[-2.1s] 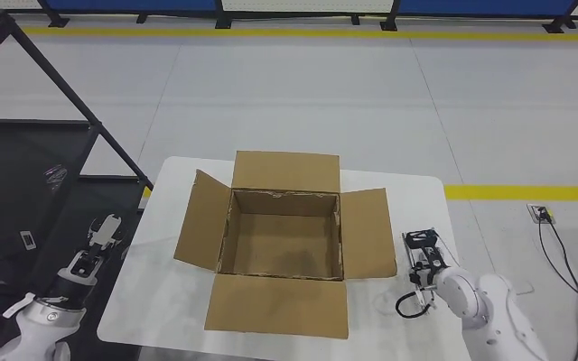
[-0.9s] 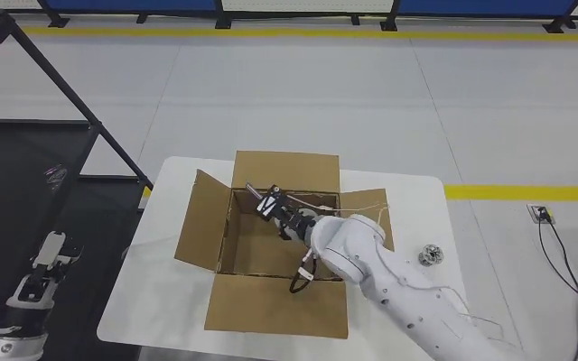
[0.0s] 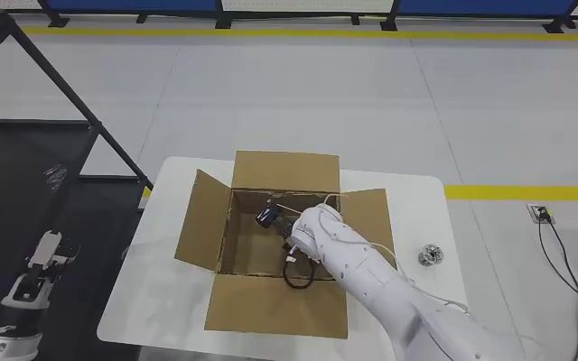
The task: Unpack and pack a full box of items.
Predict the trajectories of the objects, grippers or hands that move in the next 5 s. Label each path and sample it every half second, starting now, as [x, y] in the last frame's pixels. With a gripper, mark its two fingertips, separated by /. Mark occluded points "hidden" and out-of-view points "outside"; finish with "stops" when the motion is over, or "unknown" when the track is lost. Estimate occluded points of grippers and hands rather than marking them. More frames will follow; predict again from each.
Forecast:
round silver metal part: [431, 255] [431, 255] hidden [431, 255] [431, 255] [431, 255] [415, 216] [339, 218] [297, 235] stops
robot's left gripper: [63, 238]/[51, 235] [78, 235]/[69, 232] [93, 229]/[87, 226] [101, 227]/[99, 224] [115, 224]/[119, 221] [113, 228]/[117, 226] [110, 231]/[113, 230] [94, 239]/[89, 237] [88, 241]/[82, 239] [95, 241]/[91, 239] [118, 240]/[121, 238]
robot's right gripper: [284, 245]/[295, 231] [266, 241]/[289, 214] [288, 237]/[323, 200] [398, 213]/[451, 205] [412, 252]/[459, 254] [413, 253]/[448, 256] [424, 207]/[443, 208] [306, 222]/[323, 210] [286, 241]/[300, 231] [282, 241]/[306, 226] [268, 236]/[307, 210]

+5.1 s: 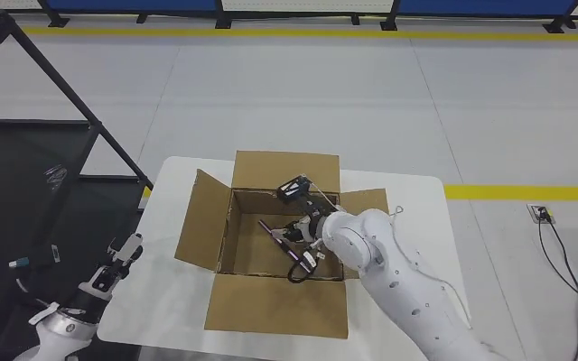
robot's left gripper: [130, 240]/[137, 237] [183, 238]/[197, 238] [220, 241]/[242, 244] [233, 243]/[256, 244] [235, 241]/[258, 238] [239, 243]/[263, 240] [219, 233]/[239, 234] [175, 275]/[181, 274] [203, 309]/[204, 310] [212, 309]/[202, 311] [214, 292]/[202, 289]
robot's right gripper: [270, 235]/[311, 209] [352, 221]/[389, 208] [371, 233]/[392, 225] [352, 245]/[355, 223] [298, 261]/[316, 226] [286, 262]/[313, 228] [287, 250]/[315, 217] [291, 236]/[321, 207] [331, 164]/[357, 170] [324, 167]/[344, 179] [332, 163]/[339, 177]

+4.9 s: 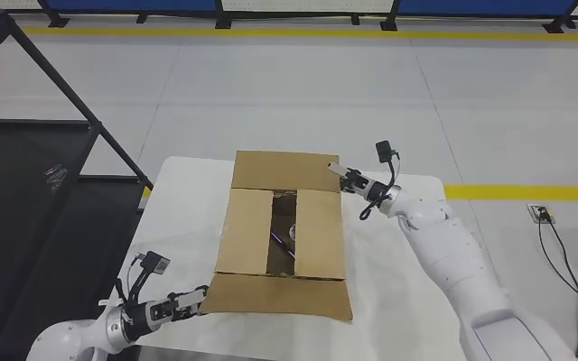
clear tape strip: hidden hidden hidden hidden hidden hidden hidden hidden [179, 245] [164, 224] [135, 204]
robot's left gripper: [213, 296]/[201, 294] [216, 277]/[202, 273] [221, 255]/[214, 246] [231, 245]/[237, 242] [241, 240]/[256, 237] [231, 229]/[243, 225] [163, 228]/[160, 211] [172, 248]/[165, 223] [185, 252]/[170, 221] [174, 224]/[150, 200] [159, 201]/[135, 184]
robot's right gripper: [329, 164]/[339, 178] [343, 157]/[342, 169] [339, 169]/[336, 172] [318, 185]/[327, 197] [314, 190]/[323, 207] [315, 209]/[323, 226] stops

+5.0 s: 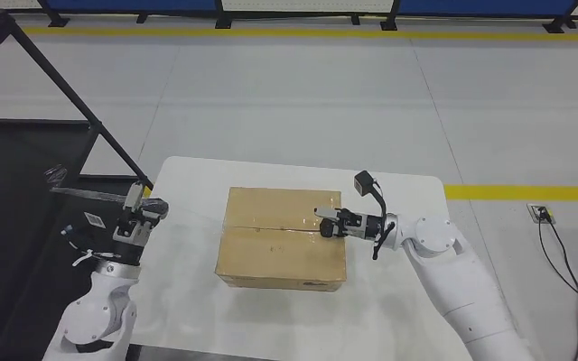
clear tape strip: [135, 204] [186, 202] [210, 198] [232, 199] [254, 200] [270, 208] [281, 215] [286, 221] [288, 224] stops
robot's left gripper: [159, 201]/[135, 184] [189, 192]/[176, 179] [216, 191]/[216, 181] [245, 192]/[260, 186] [276, 199]/[300, 196] [296, 202]/[325, 200] [314, 204]/[346, 203] [328, 206]/[362, 208] [345, 210]/[381, 216] [361, 214]/[398, 224] [363, 205]/[397, 224]
robot's right gripper: [316, 209]/[322, 226] [323, 208]/[326, 225] [336, 212]/[334, 227] [360, 214]/[351, 227] [380, 219]/[366, 232] [393, 224]/[376, 238] [400, 228]/[383, 242] [405, 227]/[387, 241] [411, 226]/[391, 240] [417, 228]/[395, 241] [426, 222]/[399, 235]

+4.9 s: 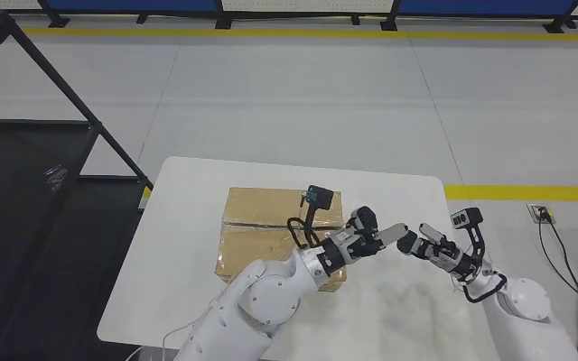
robot's left gripper: [370, 213]/[407, 228] [205, 174]/[200, 178] [163, 207]/[151, 206] [177, 204]/[171, 198] [166, 211]/[158, 203] [160, 216]/[151, 207] [149, 226]/[135, 217] [144, 232]/[126, 224] [150, 229]/[133, 220] [154, 227]/[137, 218] [162, 224]/[147, 215]
robot's right gripper: [424, 225]/[399, 238] [387, 203]/[370, 216] [334, 195]/[332, 214] [318, 214]/[327, 230] [292, 210]/[307, 227] [269, 208]/[285, 228] [232, 211]/[257, 228] [211, 215]/[233, 226] [222, 222]/[235, 226] [247, 224]/[247, 224] [272, 226]/[272, 226]

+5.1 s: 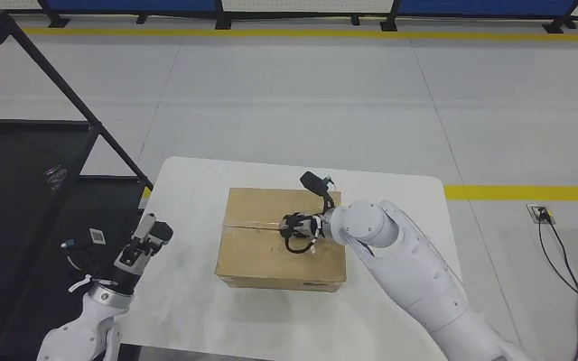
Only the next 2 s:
robot's left gripper: [164, 224]/[149, 215] [168, 224]/[155, 215] [172, 225]/[162, 216] [178, 224]/[170, 215] [172, 222]/[163, 212]
robot's right gripper: [279, 225]/[279, 225] [309, 225]/[310, 226] [335, 226]/[335, 226] [346, 231]/[346, 231] [356, 227]/[356, 227]

